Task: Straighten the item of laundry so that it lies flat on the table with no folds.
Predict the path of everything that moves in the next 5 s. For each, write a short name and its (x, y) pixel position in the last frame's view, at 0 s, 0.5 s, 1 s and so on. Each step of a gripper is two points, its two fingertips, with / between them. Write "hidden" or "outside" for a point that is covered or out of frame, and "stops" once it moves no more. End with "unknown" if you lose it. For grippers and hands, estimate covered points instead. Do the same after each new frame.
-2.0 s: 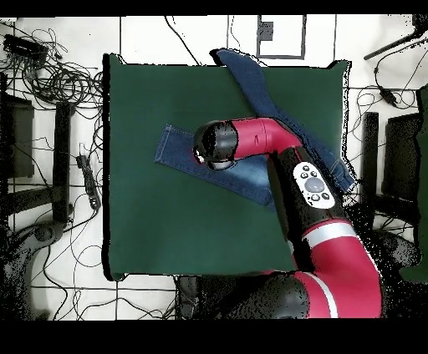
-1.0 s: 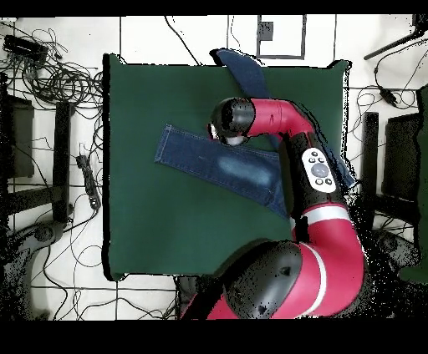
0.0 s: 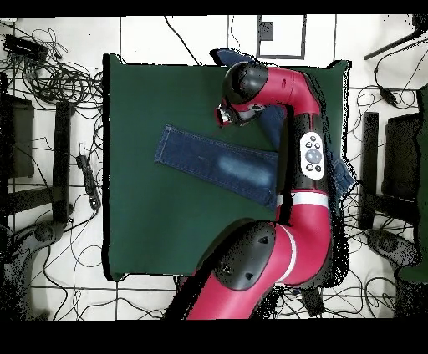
gripper: (223, 127)/(234, 123) (237, 112)/(249, 108) (249, 98)/(262, 95) (256, 94)/(269, 91) (255, 98)/(268, 95) (253, 102)/(265, 100) (254, 96)/(266, 93) (253, 91)/(265, 89) (253, 90)/(265, 88) stops

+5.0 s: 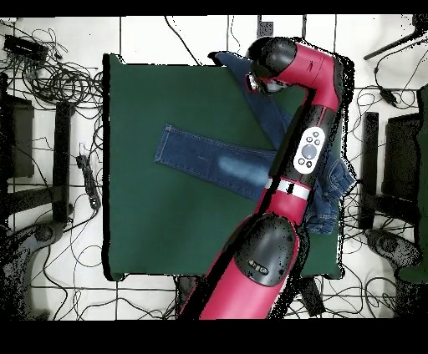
gripper: (253, 89)/(265, 85) (253, 88)/(265, 84) (252, 85)/(264, 82) (249, 82)/(261, 79) (248, 85)/(260, 82) (253, 89)/(265, 86) (258, 90)/(270, 86) (262, 91)/(273, 87) (261, 91)/(273, 87) (270, 87)/(270, 87) (270, 87)/(270, 87)

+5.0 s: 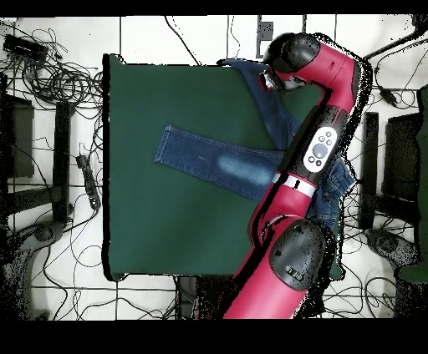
gripper: (270, 87)/(270, 87) (270, 87)/(270, 87) (270, 87)/(270, 87) (270, 89)/(270, 89) (270, 89)/(270, 89) (270, 88)/(270, 88) (270, 89)/(270, 89) (270, 89)/(270, 89) (264, 90)/(264, 90) (261, 92)/(261, 92) (259, 93)/(259, 93)

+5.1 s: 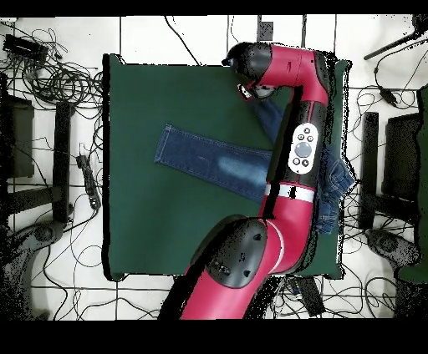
gripper: (258, 94)/(258, 94) (256, 95)/(256, 95) (255, 97)/(255, 97) (255, 98)/(255, 98) (253, 99)/(253, 99) (255, 97)/(255, 97) (257, 95)/(257, 95) (252, 96)/(252, 96) (250, 99)/(250, 99) (249, 99)/(249, 99) (247, 99)/(247, 99)

